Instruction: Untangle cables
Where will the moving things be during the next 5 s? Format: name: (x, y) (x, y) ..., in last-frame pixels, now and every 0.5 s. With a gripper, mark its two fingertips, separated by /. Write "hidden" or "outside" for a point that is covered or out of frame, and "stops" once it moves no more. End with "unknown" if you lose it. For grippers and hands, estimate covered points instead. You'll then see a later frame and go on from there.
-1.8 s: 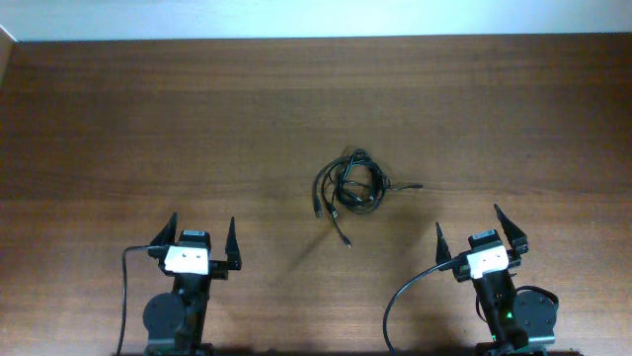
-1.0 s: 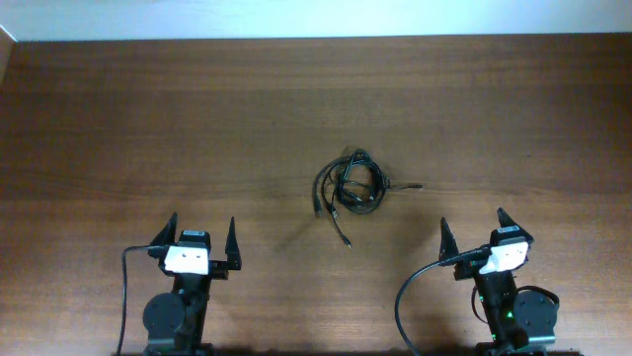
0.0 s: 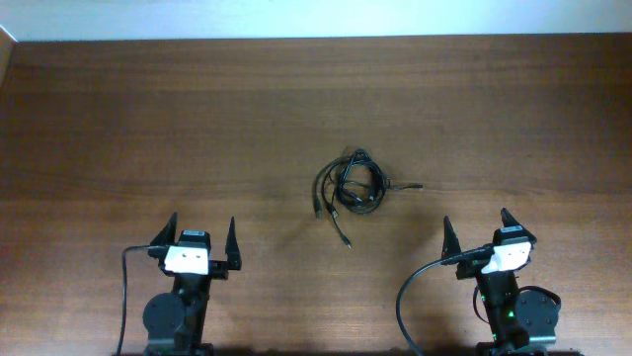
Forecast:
robot's left gripper: (177, 215)/(230, 218) (177, 215)/(230, 218) (177, 215)/(230, 218) (177, 215)/(230, 218) (177, 215)/(230, 218) (177, 215)/(230, 218) (177, 215)/(230, 218) (174, 213)/(229, 216) (148, 205)/(220, 216) (103, 174)/(193, 195) (222, 129)/(266, 142)
robot's right gripper: (449, 219)/(502, 211) (449, 219)/(502, 211) (449, 219)/(502, 211) (449, 219)/(502, 211) (449, 219)/(502, 211) (449, 219)/(502, 211) (449, 219)/(502, 211) (456, 216)/(509, 213) (460, 227)/(528, 200) (494, 269)/(577, 232) (425, 207)/(464, 179)

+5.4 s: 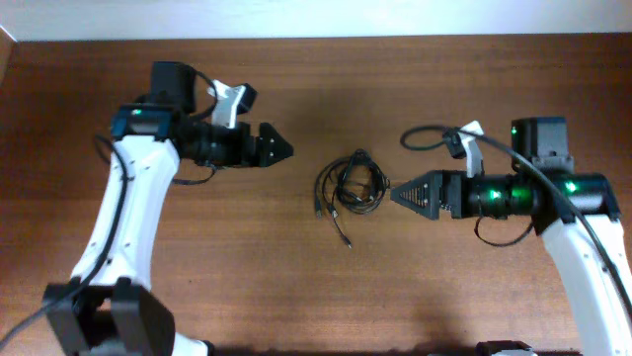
tangled black cable bundle: (354, 186) (354, 186) (354, 186) (354, 186) (354, 188) (354, 206) (352, 216) (349, 216) stops
robot's left gripper: (257, 154)/(291, 151) (322, 166)/(322, 166) (334, 165)/(334, 165) (311, 164)/(316, 165) (290, 160)/(304, 161) (301, 162)/(311, 164) (310, 163)/(313, 163) (312, 161)/(312, 161) (307, 160)/(307, 160) (302, 160)/(303, 160) (300, 160)/(309, 161)
robot's right gripper: (395, 193)/(418, 193) (403, 195)/(403, 195) (417, 210)/(417, 210) (407, 196)/(419, 202) (375, 190)/(386, 194) (371, 215)/(382, 216) (354, 193)/(382, 194) (350, 197)/(353, 197) (330, 199)/(341, 200) (333, 203)/(333, 203) (326, 183)/(351, 190)

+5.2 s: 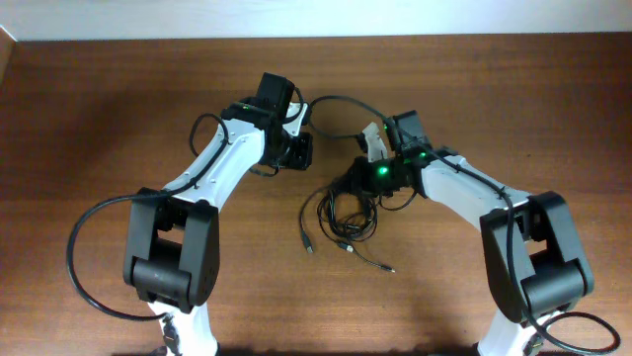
tangled black cable bundle: (346, 213) (346, 213) (346, 213) (347, 214) (347, 214) (346, 214) (345, 214) (345, 214) (346, 211) (350, 206) (355, 201)
robot's left gripper: (299, 161)/(310, 161) (298, 160)/(311, 161) (298, 160)/(310, 161) (297, 160)/(310, 161) (297, 160)/(310, 161) (297, 160)/(310, 161) (296, 160)/(310, 161) (296, 160)/(310, 161) (296, 160)/(310, 161) (306, 161)/(314, 162) (335, 166)/(345, 170)
robot's right gripper: (337, 186)/(337, 186) (332, 189)/(340, 189) (329, 191)/(340, 191) (324, 196)/(336, 196) (322, 195)/(334, 195) (323, 192)/(337, 193) (320, 192)/(330, 192) (322, 194)/(327, 194) (324, 197)/(327, 197) (337, 181)/(337, 181) (346, 174)/(346, 174)

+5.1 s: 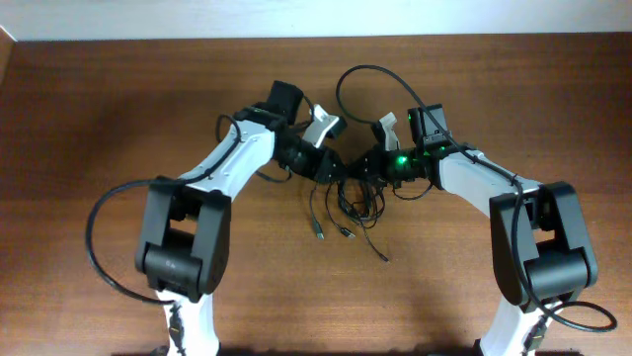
tangled black cable bundle: (355, 200) (357, 196) (348, 195) (341, 190) (338, 189) (339, 190) (347, 189) (391, 220) (392, 222) (390, 222) (382, 222)
robot's left gripper: (338, 172)/(348, 176) (341, 175)/(352, 179) (330, 175)/(330, 175) (314, 173)/(317, 173) (311, 172)/(318, 173) (305, 169)/(323, 172) (310, 170)/(319, 171) (298, 168)/(312, 169) (289, 167)/(306, 166) stops
robot's right gripper: (346, 172)/(346, 172) (350, 165)/(350, 165) (349, 170)/(349, 170) (363, 167)/(363, 167) (371, 186)/(383, 195) (353, 200)/(357, 201) (370, 200)/(370, 200) (400, 214)/(417, 217) (331, 197)/(353, 192) (334, 197)/(350, 192) (326, 193)/(326, 193)

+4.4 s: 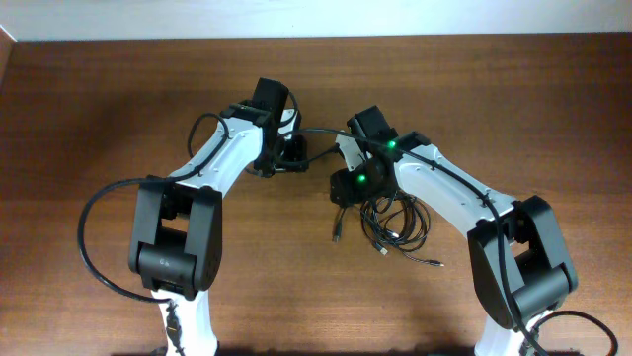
tangled black cable bundle: (392, 222) (384, 222) (376, 223) (367, 223) (365, 228) (362, 233) (353, 239) (347, 243) (342, 246) (338, 248) (337, 248)
robot's right gripper: (332, 198)/(351, 192) (339, 208)/(340, 208) (361, 177)/(361, 177) (386, 167)/(387, 167) (380, 190)/(380, 190) (389, 216)/(409, 216) (380, 248)/(382, 248) (361, 245)/(365, 245) (354, 220)/(358, 220) (371, 218)/(380, 218) (365, 227)/(371, 226)

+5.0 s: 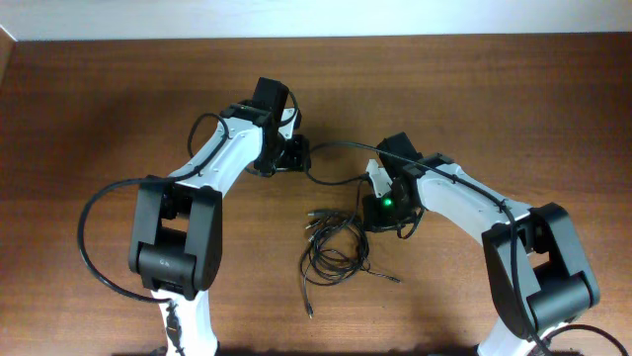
tangled black cable bundle: (337, 248) (337, 248) (337, 248) (337, 248) (342, 236) (347, 221) (352, 207) stops
robot's left gripper: (286, 166)/(310, 165) (288, 167)/(313, 166) (288, 167)/(313, 166) (293, 167)/(304, 166) (277, 165)/(277, 165) (290, 161)/(290, 161) (337, 197)/(340, 197) (356, 229)/(370, 233) (361, 227)/(376, 232) (351, 221)/(367, 226) (363, 231)/(371, 233)
robot's right gripper: (366, 227)/(371, 227) (359, 218)/(367, 216) (371, 218)/(383, 215) (360, 232)/(374, 228) (354, 233)/(362, 228) (367, 207)/(378, 212) (415, 187)/(426, 197) (429, 193)/(433, 197) stops

